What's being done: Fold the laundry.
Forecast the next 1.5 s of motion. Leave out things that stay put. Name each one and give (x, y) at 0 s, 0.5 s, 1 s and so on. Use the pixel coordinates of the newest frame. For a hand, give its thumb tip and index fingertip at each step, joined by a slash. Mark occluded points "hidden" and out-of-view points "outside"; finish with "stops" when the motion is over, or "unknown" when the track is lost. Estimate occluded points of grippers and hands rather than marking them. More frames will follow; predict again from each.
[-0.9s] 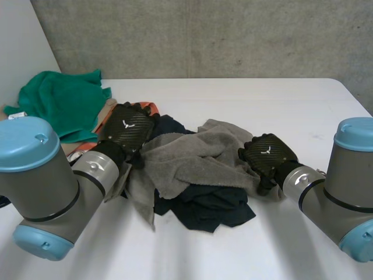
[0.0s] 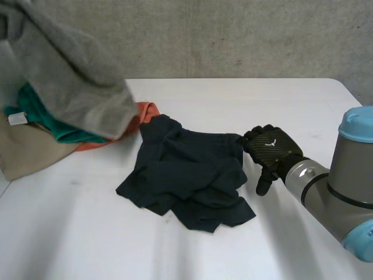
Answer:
gray towel: (60, 74) (75, 111) (64, 113) (64, 113)
left robot hand: outside (112, 143)/(128, 92) (188, 187)/(199, 157) (182, 158)/(194, 128)
right robot hand: (260, 194)/(239, 142) (262, 198)/(235, 150) (254, 180)/(219, 154) (244, 177)/(215, 140)

